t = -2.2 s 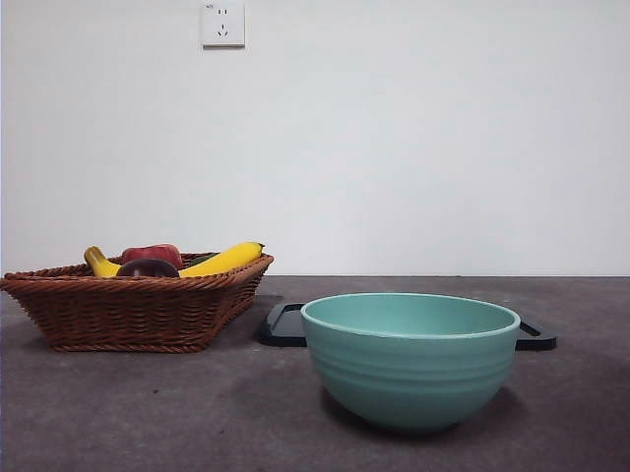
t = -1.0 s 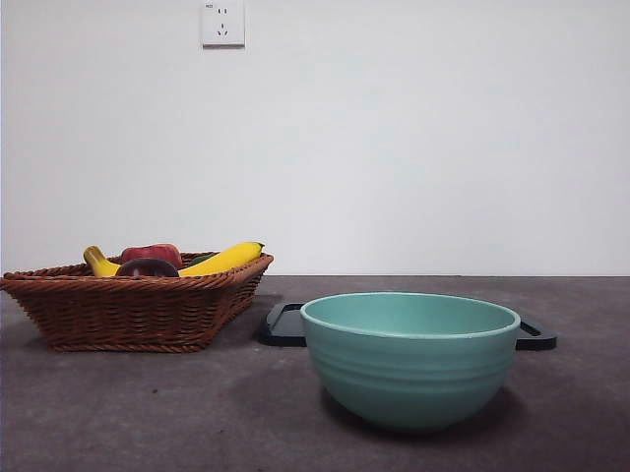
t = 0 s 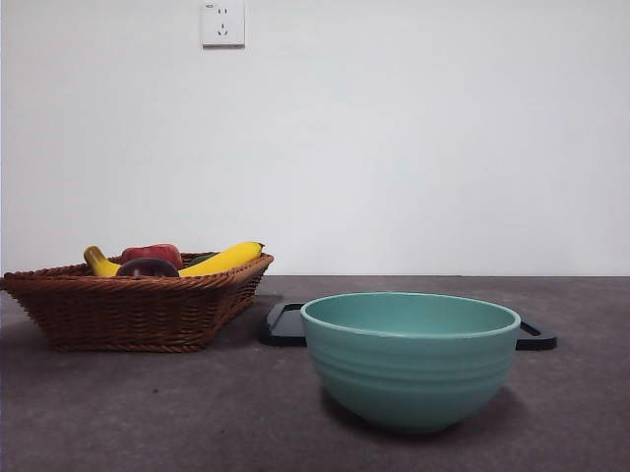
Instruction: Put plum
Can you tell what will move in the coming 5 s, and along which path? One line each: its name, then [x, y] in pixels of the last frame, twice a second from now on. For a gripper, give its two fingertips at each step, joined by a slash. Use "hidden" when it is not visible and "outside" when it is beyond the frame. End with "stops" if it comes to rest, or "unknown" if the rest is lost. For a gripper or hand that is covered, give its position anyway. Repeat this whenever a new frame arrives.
dark purple plum: [149, 285] [149, 285] [149, 285] [149, 285] [149, 285] [148, 285] [147, 285] [196, 169] [312, 140] [393, 263] [404, 338]
left gripper: outside outside outside [89, 147]/[169, 122] [98, 216]/[178, 202] [111, 275]/[180, 270] [120, 292]/[174, 290] [170, 185]/[229, 177] [280, 160]/[352, 145] [357, 278]/[431, 277] [368, 346]/[437, 356]

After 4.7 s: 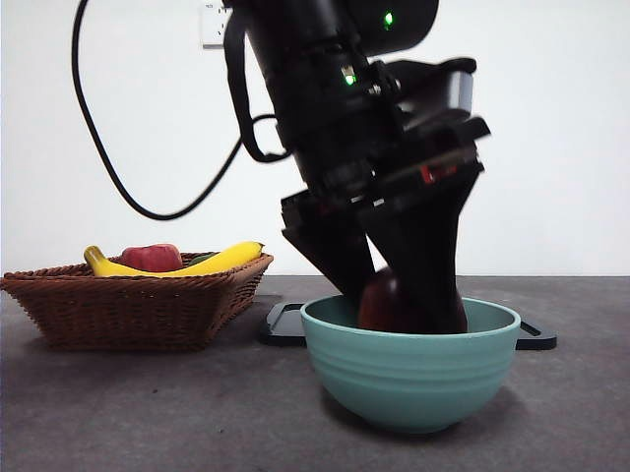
dark purple plum: [411, 318] [402, 344] [404, 344] [405, 344] [405, 344] [405, 344] [405, 344] [405, 344] [401, 340] [366, 268] [381, 275]
teal bowl: [411, 362] [408, 363] [410, 363] [411, 363] [411, 363] [411, 363] [411, 363] [411, 363] [407, 359] [366, 282] [383, 287]
left gripper: [375, 330]/[447, 339] [364, 331]/[432, 338] [358, 219]/[425, 209] outside [84, 116]/[125, 8] [85, 112]/[121, 1] stops
right gripper: outside outside outside outside outside outside [566, 54]/[615, 69] [501, 212]/[539, 216] [452, 329]/[477, 325] [421, 258]/[432, 258] [430, 268]/[438, 268]

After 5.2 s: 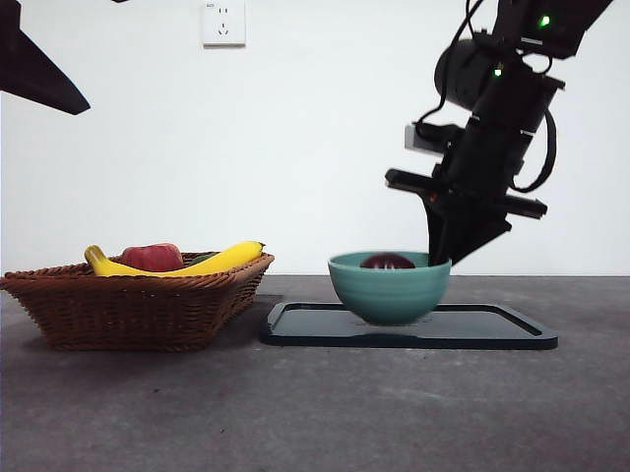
left gripper: [86, 111]/[122, 0] [86, 111]/[122, 0] [86, 111]/[122, 0] [88, 109]/[124, 0] [89, 109]/[124, 0] [108, 101]/[146, 0] [221, 82]/[269, 20] [331, 155]/[389, 124] [360, 246]/[418, 238] [367, 284]/[423, 282] [366, 289]/[418, 287]
right gripper: [433, 271]/[440, 271] [428, 276]/[457, 282] [504, 36]/[539, 51] outside outside outside outside outside outside outside outside

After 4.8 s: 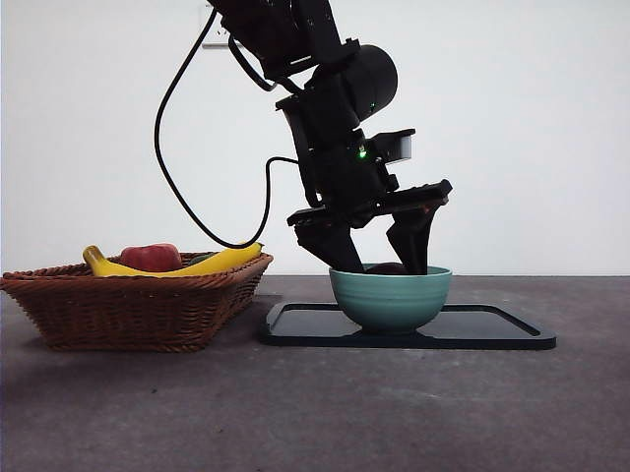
dark purple plum: [388, 288] [384, 283] [356, 143] [226, 21] [150, 134] [147, 253] [148, 277] [150, 285] stops
left gripper: [367, 291]/[422, 289] [364, 285]/[414, 284] [336, 148]/[385, 142] [206, 24]/[252, 21] [129, 134]/[177, 130] [128, 249]/[173, 246] [124, 260]/[177, 258] [128, 229]/[187, 219] [136, 130]/[192, 80] [84, 117]/[139, 32] [85, 117]/[139, 32]

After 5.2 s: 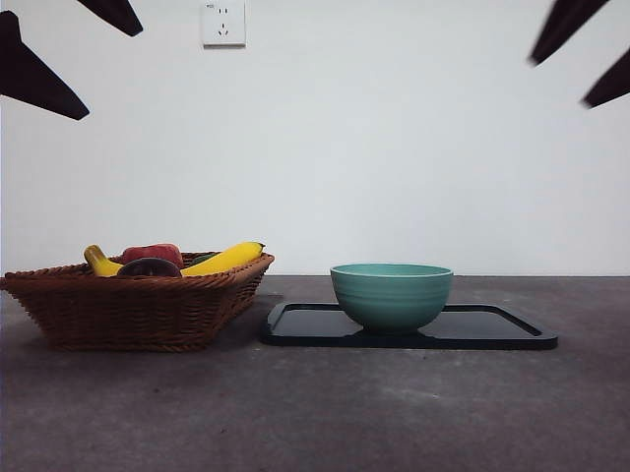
teal bowl: [391, 299] [391, 299] [391, 297] [390, 255] [411, 124] [420, 161] [406, 337] [403, 363] stops
left gripper: [85, 117]/[139, 32] [86, 116]/[138, 33] [86, 116]/[138, 33] [86, 116]/[138, 33] [86, 116]/[138, 33] [86, 116]/[138, 33] [86, 116]/[138, 33] [86, 116]/[138, 33] [86, 116]/[138, 33] [83, 118]/[135, 35] [87, 111]/[130, 43]
right gripper: [533, 63]/[585, 105] [433, 187]/[479, 204] [422, 272]/[462, 282] [431, 239]/[447, 242] [460, 114]/[469, 116] [474, 138]/[489, 140] [457, 311]/[472, 308] [439, 332]/[482, 329] [474, 156]/[513, 171] [584, 16]/[616, 54] [586, 19]/[614, 51]

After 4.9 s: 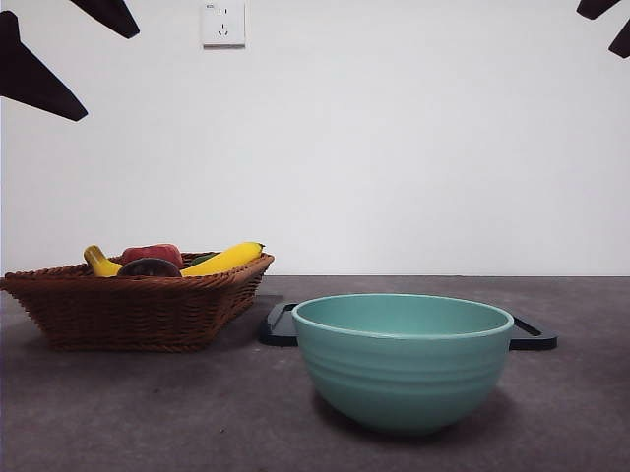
left gripper: [83, 118]/[135, 35] [103, 84]/[111, 74] [103, 83]/[111, 73] outside outside outside outside outside outside outside outside
right gripper: [584, 16]/[616, 54] [594, 30]/[604, 40] [590, 28]/[600, 37] [590, 28]/[600, 37] [590, 28]/[600, 37] [590, 28]/[600, 37] [590, 28]/[600, 37] outside outside outside outside

